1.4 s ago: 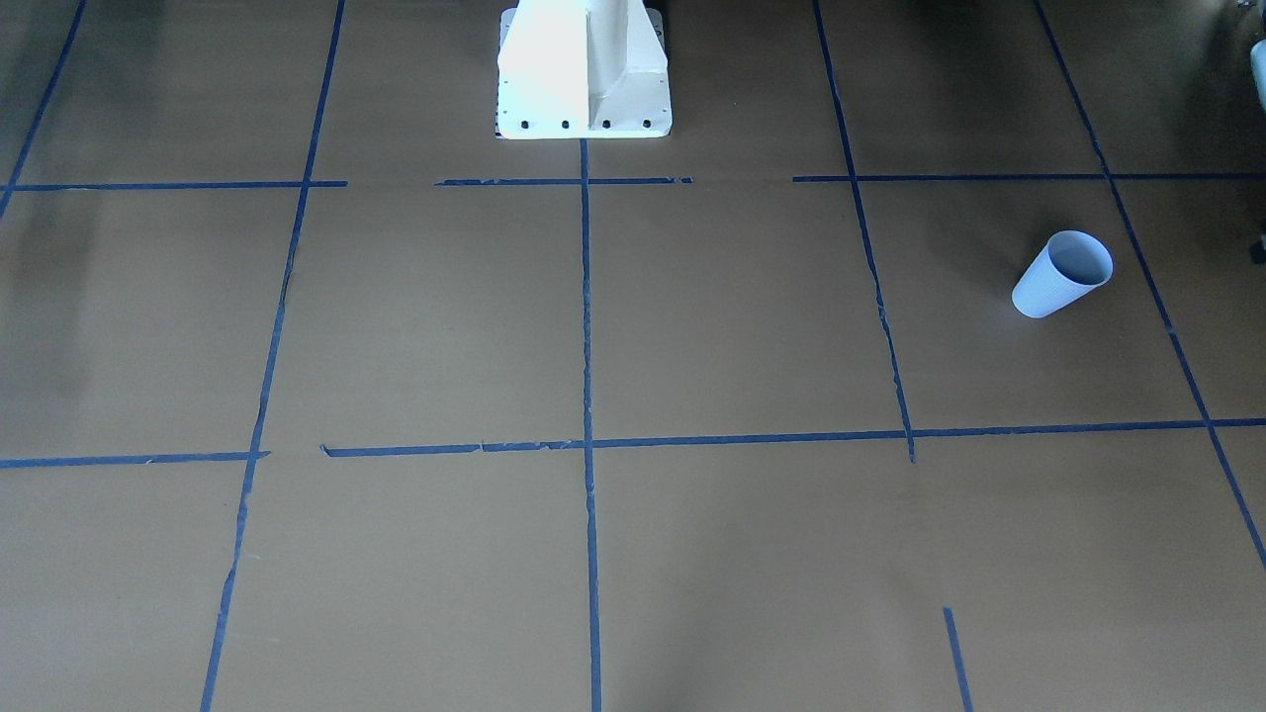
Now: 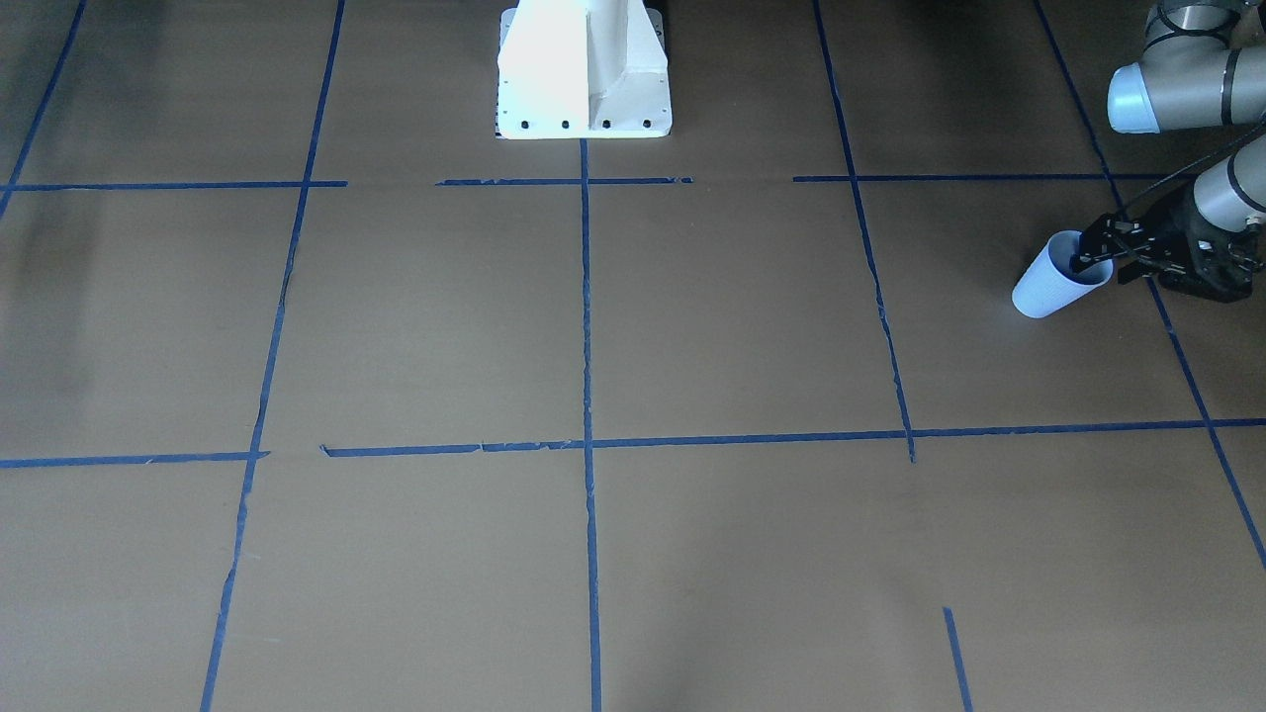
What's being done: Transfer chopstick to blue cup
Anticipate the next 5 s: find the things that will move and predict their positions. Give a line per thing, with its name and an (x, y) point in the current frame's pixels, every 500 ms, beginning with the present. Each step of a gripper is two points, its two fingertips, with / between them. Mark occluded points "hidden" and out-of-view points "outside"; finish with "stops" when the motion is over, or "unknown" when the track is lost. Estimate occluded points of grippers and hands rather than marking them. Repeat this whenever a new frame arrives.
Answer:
light blue cup: (1062, 273) (1026, 284) (880, 275) (734, 266) (674, 271) (615, 277) (592, 278) stops
robot's left gripper: (1121, 279)/(1073, 267) (1075, 286)/(1072, 286) (937, 277)/(935, 277) (691, 268)/(688, 269) (631, 279)/(628, 279) (623, 276)/(620, 276) (619, 272)/(616, 272) (623, 268)/(603, 268) (641, 241)/(574, 236) (674, 221)/(606, 214) (682, 219)/(613, 211)

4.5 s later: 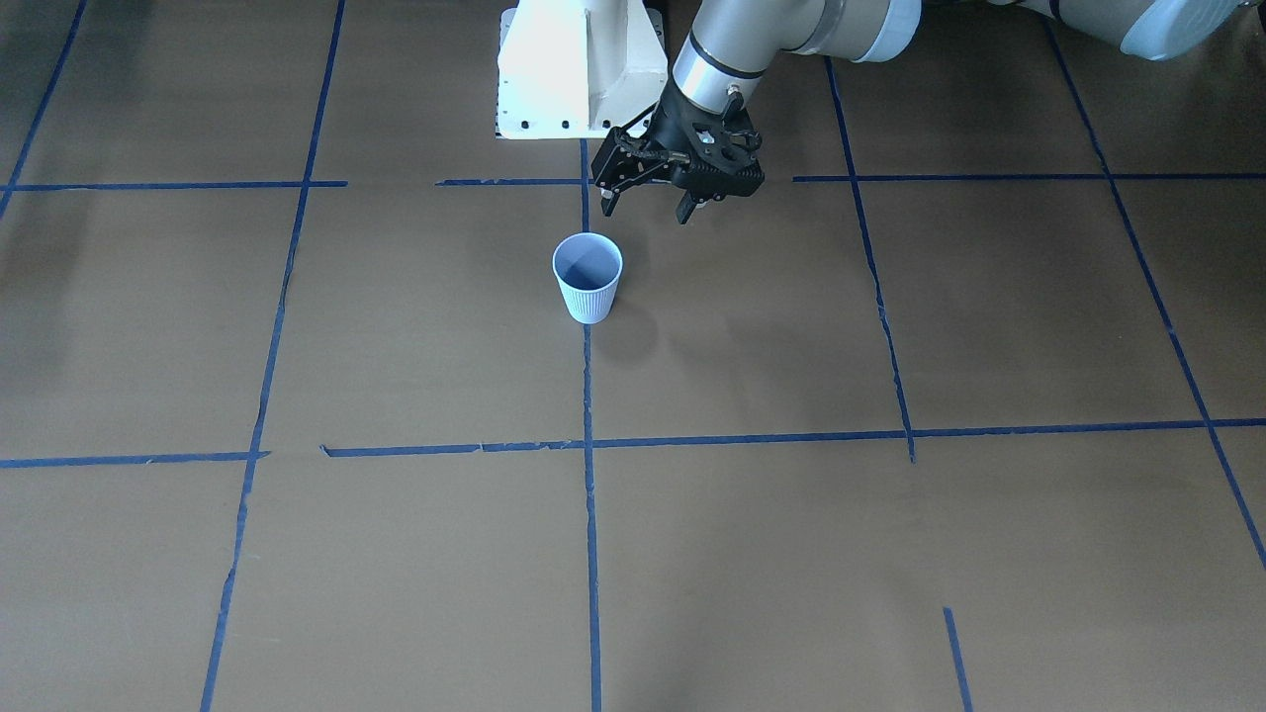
robot's left gripper: (674, 221)/(606, 213) (682, 219)/(613, 211) (682, 219)/(613, 211) (682, 219)/(613, 211) (683, 219)/(614, 211) (683, 219)/(615, 211) (683, 219)/(614, 211) (682, 218)/(613, 210) (682, 218)/(613, 210) (684, 219)/(615, 210) (705, 218)/(635, 209)

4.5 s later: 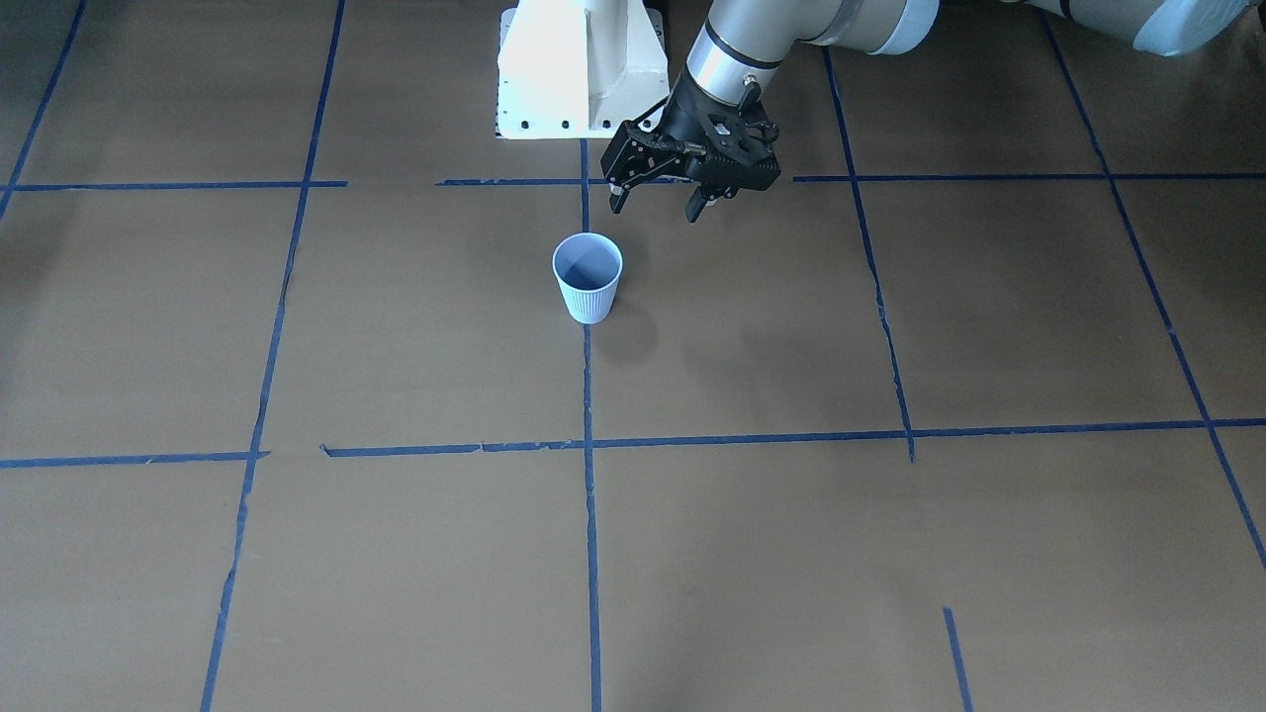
pink chopstick: hidden hidden hidden (465, 237) (509, 238) (551, 244) (566, 264) (568, 272) (571, 281) stops
robot's left gripper: (684, 219)/(615, 210) (705, 218)/(635, 209) (735, 218)/(664, 207) (756, 226)/(684, 216) (813, 248)/(740, 240) (896, 261)/(821, 254) (952, 269)/(877, 266) (1037, 281)/(956, 278) (1213, 290)/(1122, 279) outside outside
robot's right gripper: outside outside (90, 271)/(83, 274) (421, 253)/(414, 256) (512, 247)/(505, 249) (538, 244)/(531, 247) (562, 249)/(541, 255) (540, 233)/(468, 253) (304, 271)/(225, 287) outside outside

